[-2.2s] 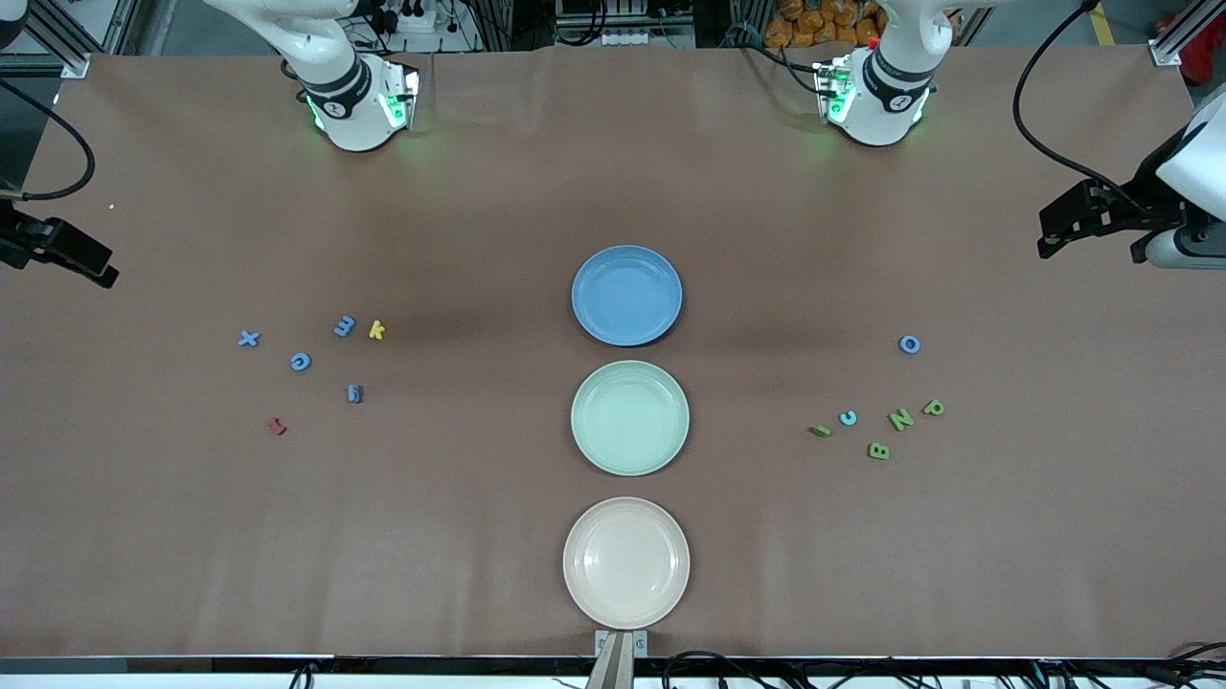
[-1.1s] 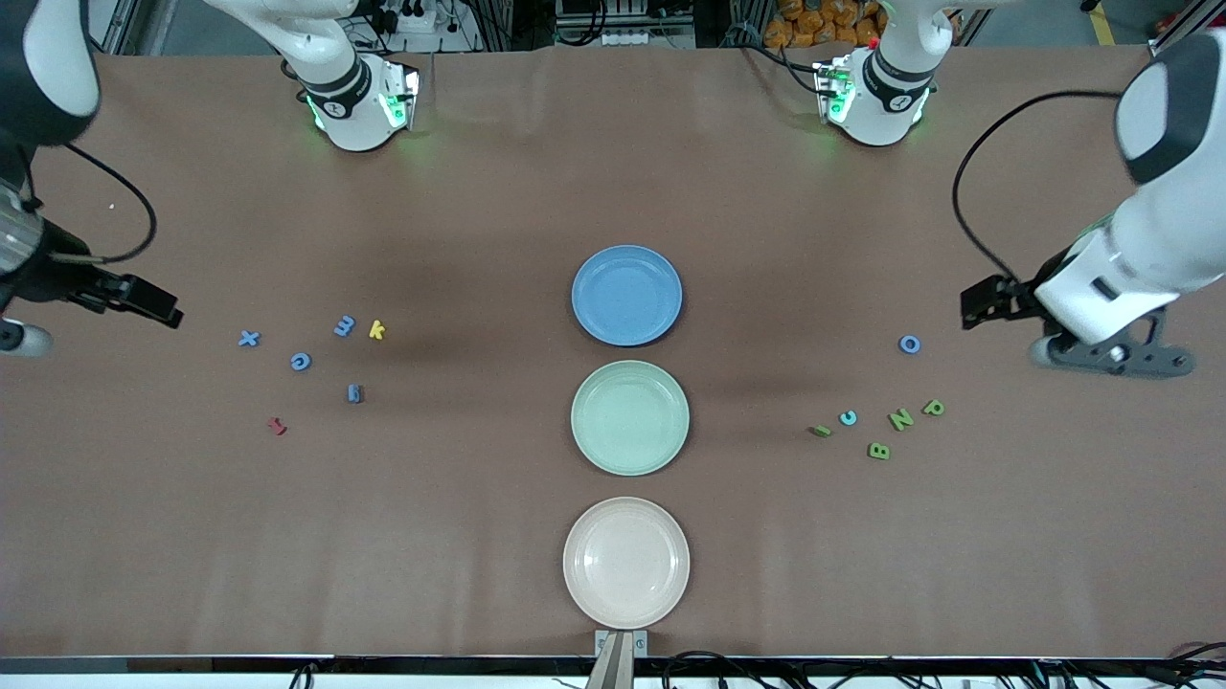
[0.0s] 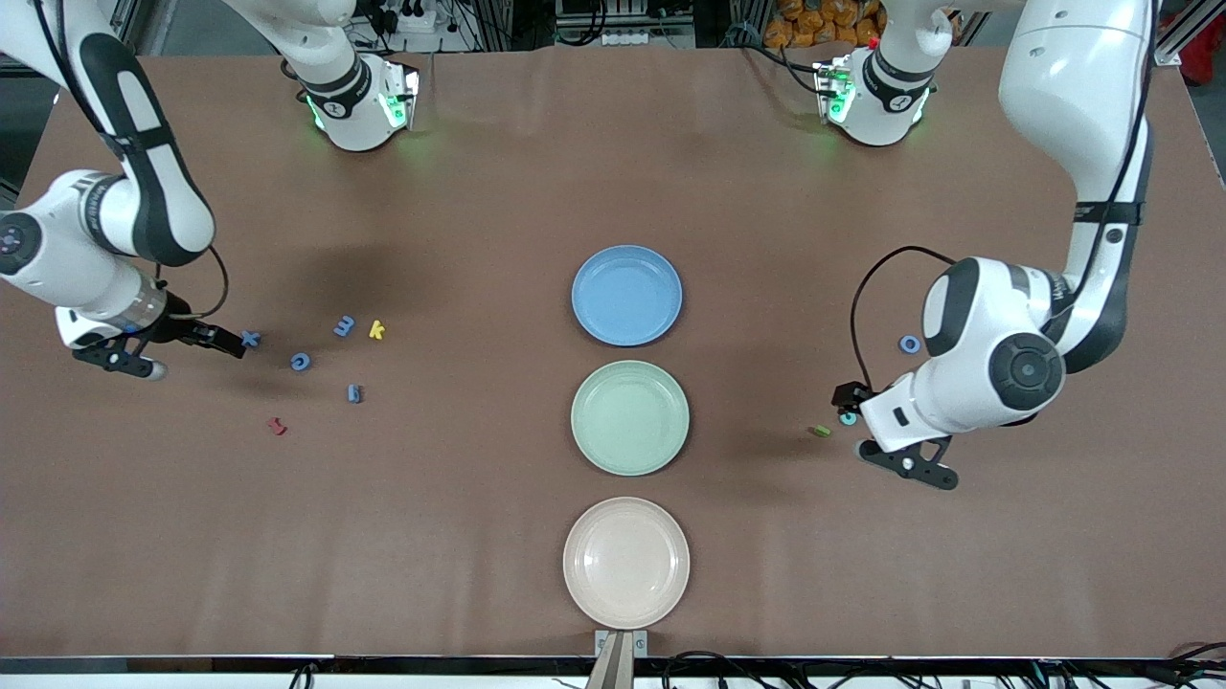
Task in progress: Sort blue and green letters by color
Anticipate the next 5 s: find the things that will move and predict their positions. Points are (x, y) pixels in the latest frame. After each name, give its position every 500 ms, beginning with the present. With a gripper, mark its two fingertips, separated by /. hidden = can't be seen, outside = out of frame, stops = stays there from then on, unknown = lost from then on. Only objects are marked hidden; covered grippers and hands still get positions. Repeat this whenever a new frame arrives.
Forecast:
blue letter X: (249, 339) hidden (249, 339) (246, 340) (245, 345) (267, 359) (390, 365) (521, 326) hidden hidden (626, 300)
small green letter: (820, 431) (820, 431) hidden hidden hidden hidden hidden hidden hidden hidden (626, 421)
robot's left gripper: (843, 410)/(898, 430) (809, 416)/(861, 436) (803, 418)/(848, 435) (801, 420)/(842, 436) (801, 425)/(833, 436) (809, 430)/(824, 435) (785, 429)/(800, 433) (733, 417)/(749, 421) (677, 408)/(693, 412) (622, 416)/(639, 420) (619, 427)/(665, 435)
robot's right gripper: (193, 340)/(238, 353) (212, 345)/(258, 349) (221, 338)/(266, 341) (233, 337)/(253, 339) (234, 339)/(250, 341) (261, 355)/(276, 360) (384, 364)/(400, 369) (517, 323)/(534, 326) (592, 310)/(609, 312) (610, 286)/(640, 292) (565, 305)/(610, 317)

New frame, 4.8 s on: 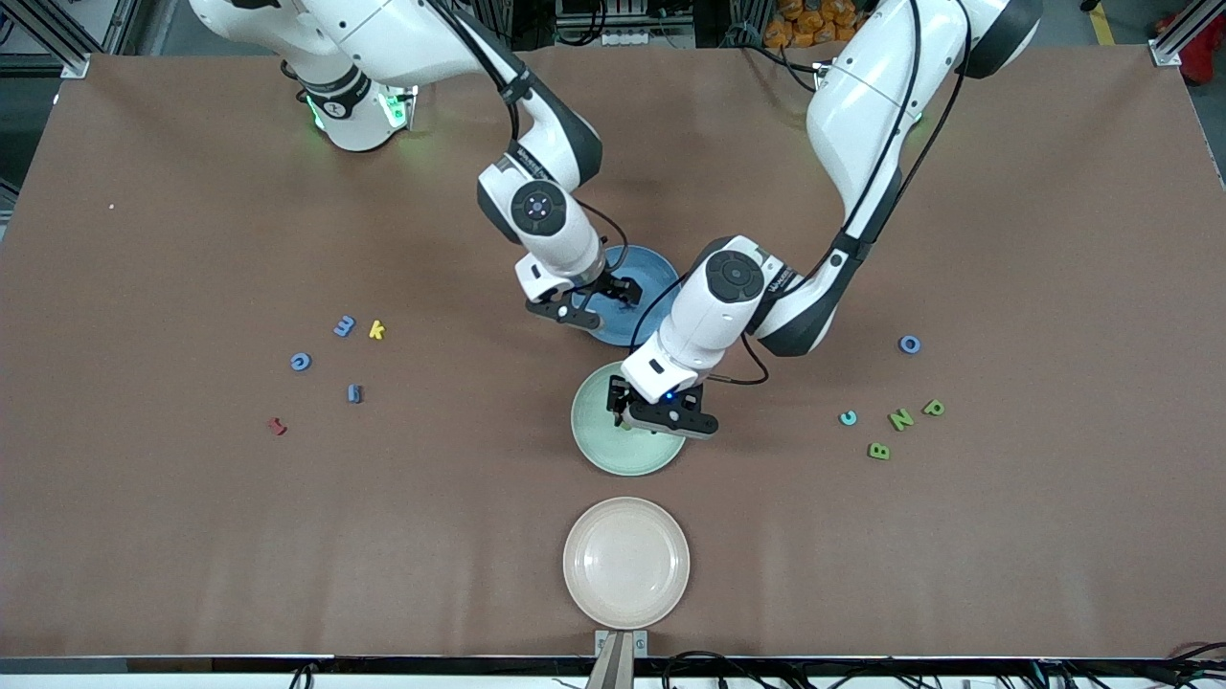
robot's left gripper: (617, 423)/(650, 429) (656, 435)/(710, 442) (757, 434)/(811, 448) (808, 430)/(862, 439) (847, 436)/(900, 442) (857, 440)/(906, 448) (859, 441)/(903, 451) (861, 441)/(897, 450) (867, 445)/(886, 450) (867, 455)/(886, 460) (802, 438)/(821, 444)
robot's right gripper: (581, 291)/(627, 303) (485, 340)/(530, 355) (336, 373)/(383, 390) (246, 375)/(290, 394) (259, 362)/(299, 380) (273, 355)/(312, 371) (288, 359)/(314, 368) (294, 361)/(310, 367) (289, 356)/(306, 362) (385, 351)/(401, 356) (502, 315)/(519, 321)

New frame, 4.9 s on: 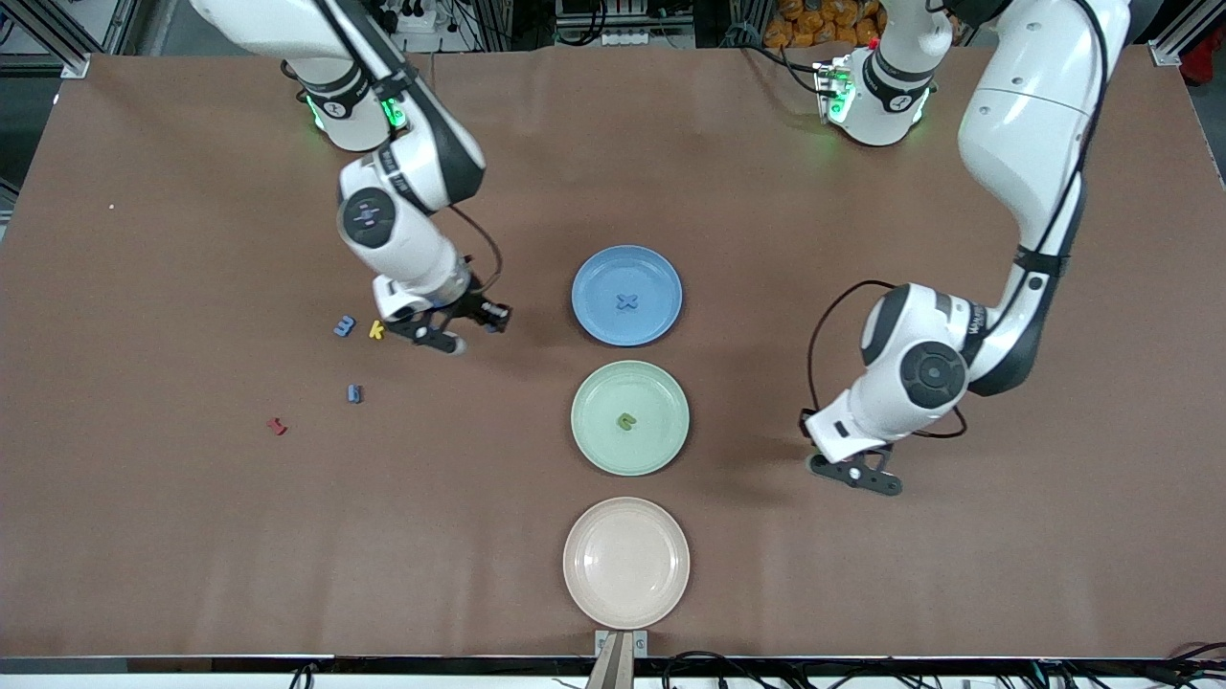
robot's left gripper: (815, 442)/(835, 447) (720, 413)/(739, 416) (663, 400)/(682, 402) (635, 399)/(672, 402) (670, 417)/(724, 420) (789, 426)/(846, 433) (865, 408)/(918, 425) (891, 400)/(938, 430) (891, 401)/(933, 437) (891, 395)/(930, 430) (890, 398)/(924, 431)
robot's right gripper: (485, 321)/(502, 327) (583, 292)/(601, 297) (592, 276)/(630, 285) (542, 282)/(589, 295) (430, 313)/(475, 335) (313, 325)/(356, 349) (281, 325)/(322, 348) (304, 316)/(342, 337) (320, 318)/(356, 338) (326, 313)/(362, 330) (328, 317)/(346, 325)

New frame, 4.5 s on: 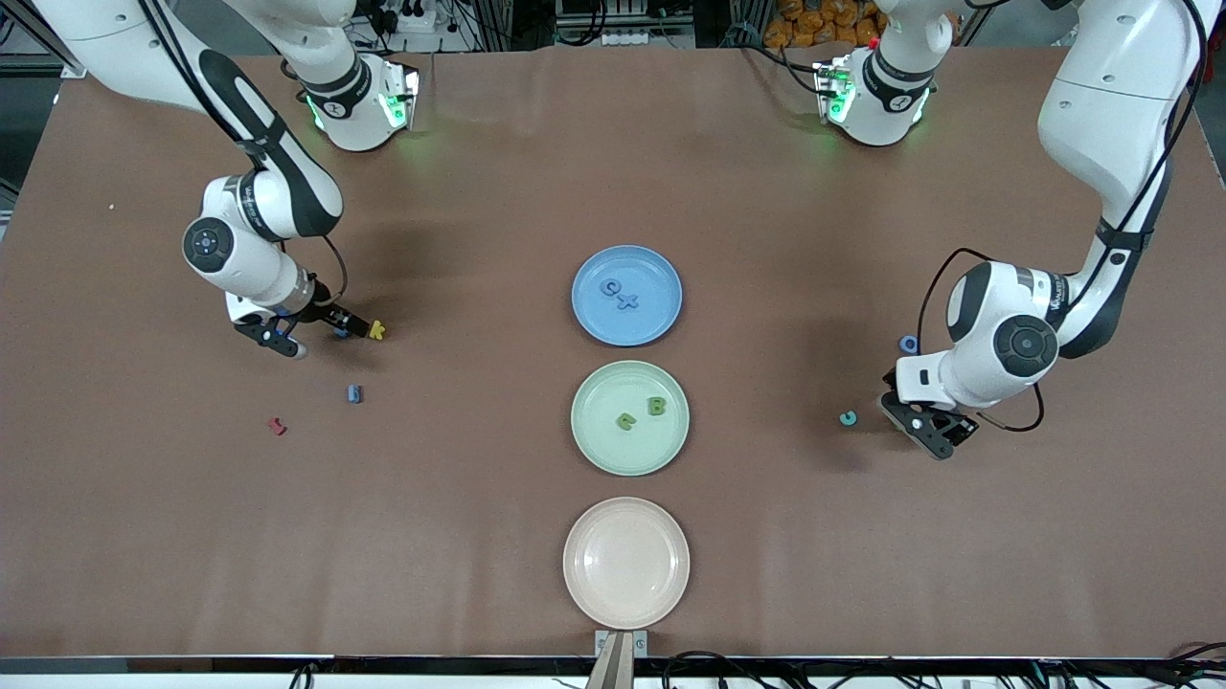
blue letter E: (343, 327) (339, 328) (335, 329) (332, 329) (329, 333) (326, 336) (327, 339) (351, 342) (442, 328) (551, 304) (595, 301)
robot's left gripper: (892, 396)/(932, 431) (889, 398)/(924, 431) (890, 402)/(920, 431) (888, 407)/(911, 430) (889, 416)/(904, 430) (835, 419)/(852, 432) (729, 396)/(748, 406) (648, 379)/(667, 384) (633, 383)/(666, 391) (659, 400)/(712, 409) (765, 403)/(821, 420)
robot's right gripper: (325, 314)/(362, 331) (327, 317)/(347, 325) (329, 319)/(343, 325) (327, 321)/(341, 327) (324, 323)/(337, 329) (321, 328)/(333, 334) (320, 330)/(331, 336) (339, 336)/(350, 342) (435, 324)/(447, 328) (548, 293)/(561, 297) (599, 290)/(617, 294)

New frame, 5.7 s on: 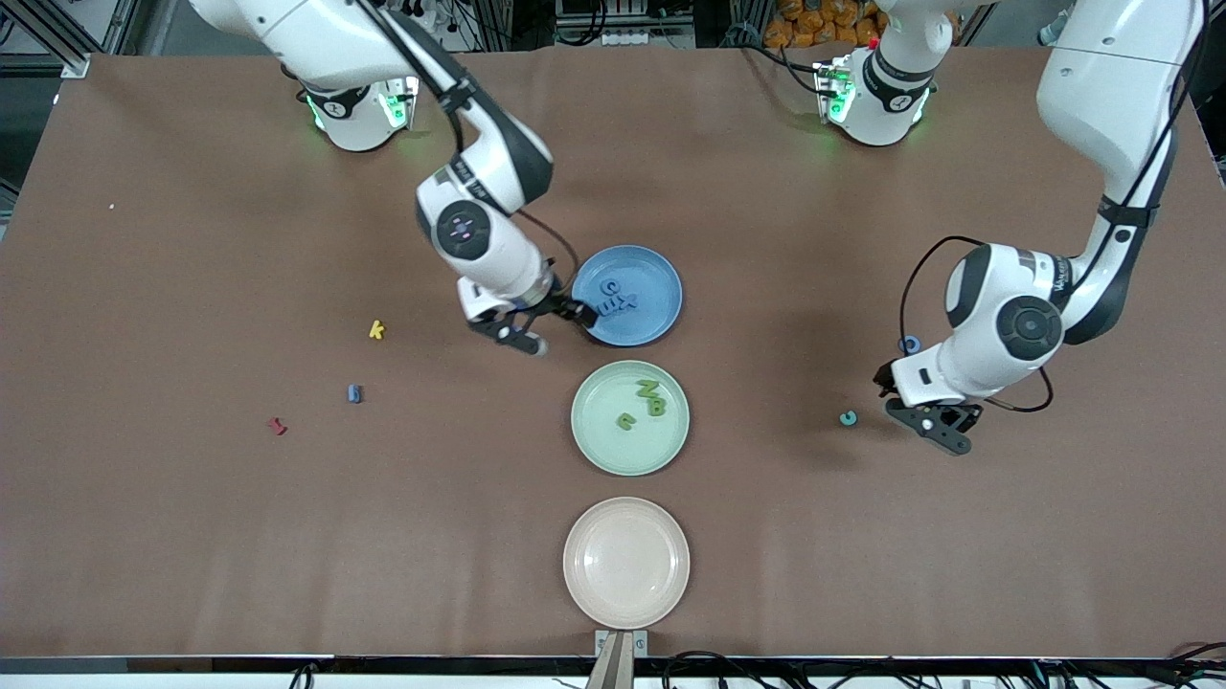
blocky blue letter: (354, 394) (354, 394) (354, 394) (354, 394) (354, 394) (354, 394) (354, 394) (356, 394) (362, 391) (451, 364) (543, 322)
robot's left gripper: (883, 395)/(933, 422) (905, 393)/(952, 419) (919, 397)/(959, 419) (919, 401)/(949, 418) (923, 407)/(937, 415) (898, 421)/(913, 429) (795, 408)/(810, 415) (680, 381)/(696, 386) (645, 381)/(660, 383) (631, 385)/(662, 390) (642, 406)/(696, 413)
robot's right gripper: (544, 305)/(588, 322) (436, 359)/(481, 375) (344, 391)/(394, 389) (305, 391)/(354, 387) (323, 386)/(370, 382) (337, 390)/(375, 388) (349, 391)/(362, 390) (351, 393)/(357, 392) (363, 388)/(369, 389) (451, 362)/(456, 364) (535, 322)/(540, 324)

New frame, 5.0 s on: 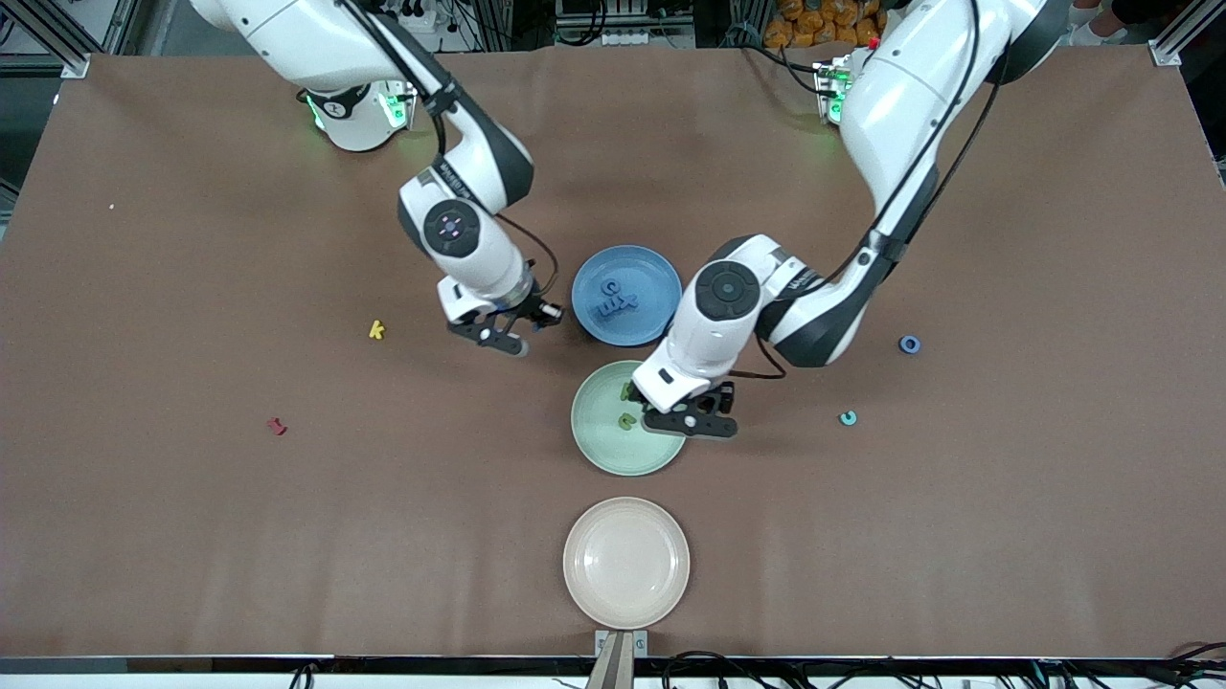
blocky blue letter: (548, 320) hidden hidden (653, 281) stops
robot's left gripper: (645, 408)/(699, 414) (722, 422)/(783, 427) (815, 421)/(884, 417) (886, 392)/(958, 384) (980, 350)/(1059, 348) (1006, 301)/(1089, 300) (1018, 262)/(1103, 261) (1018, 237)/(1104, 237) stops
robot's right gripper: (539, 320)/(544, 322) (602, 288)/(607, 289) (597, 279)/(629, 290) (483, 323)/(530, 345) (324, 382)/(371, 406) (196, 392)/(250, 410) (94, 337)/(159, 358) (20, 269)/(97, 293) (8, 257)/(92, 275) (25, 256)/(107, 272) (72, 259)/(145, 264)

